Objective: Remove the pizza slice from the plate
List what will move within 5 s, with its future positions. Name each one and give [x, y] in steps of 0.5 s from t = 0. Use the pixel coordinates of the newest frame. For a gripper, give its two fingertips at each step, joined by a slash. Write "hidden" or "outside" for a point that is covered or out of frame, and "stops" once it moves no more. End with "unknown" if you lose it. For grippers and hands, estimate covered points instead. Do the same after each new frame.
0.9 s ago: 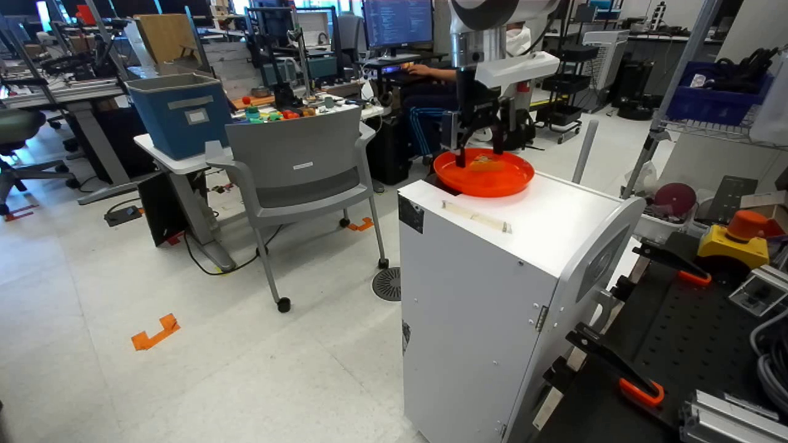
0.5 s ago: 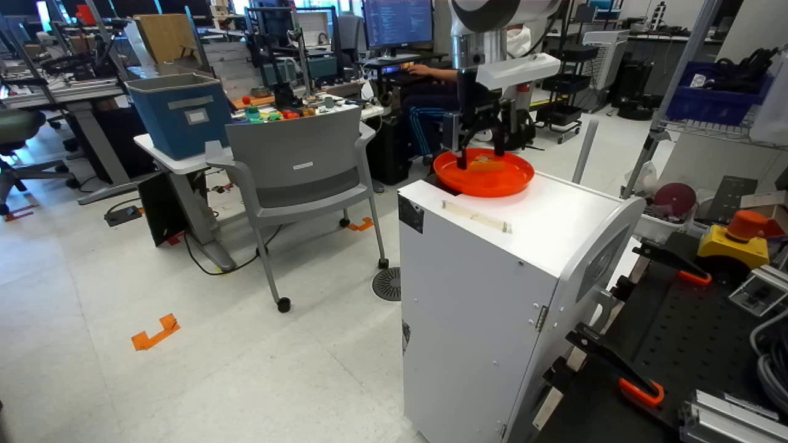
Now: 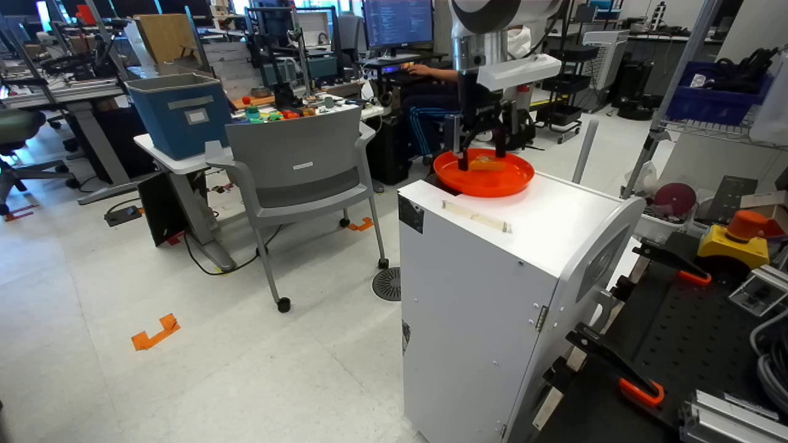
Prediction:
toy pizza slice: [485, 164] [485, 164] [485, 164] [487, 164] [488, 164] [486, 159] [491, 152] [503, 146] [521, 149] [542, 156] [564, 164]
gripper: [499, 157]/[465, 170] [501, 157]/[467, 170] [502, 157]/[468, 169] [501, 159]/[471, 170] [500, 160]/[472, 171] [497, 158]/[469, 168] [498, 145]/[468, 154] [514, 139]/[480, 148] [538, 146]/[501, 154] [564, 153]/[525, 163] [581, 161]/[543, 174]

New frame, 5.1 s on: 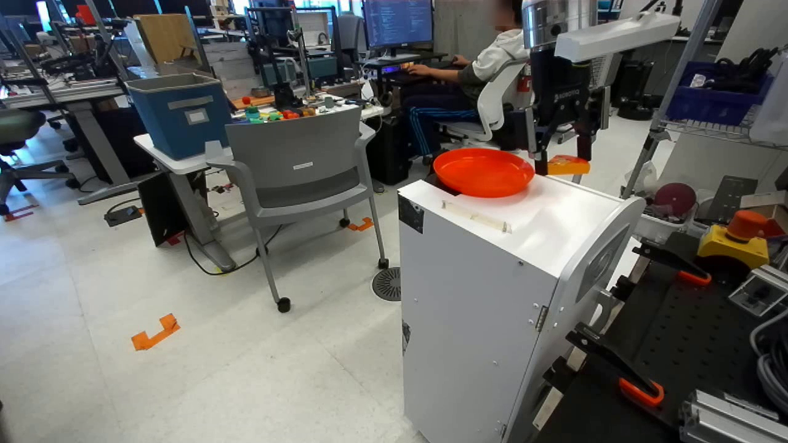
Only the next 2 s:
toy pizza slice: [566, 165] [576, 172] [578, 190] [577, 199] [577, 199]
gripper: [582, 161]/[544, 174] [592, 169]/[554, 183] [598, 167]/[552, 185] [595, 166]/[549, 183] [565, 147]/[519, 158]

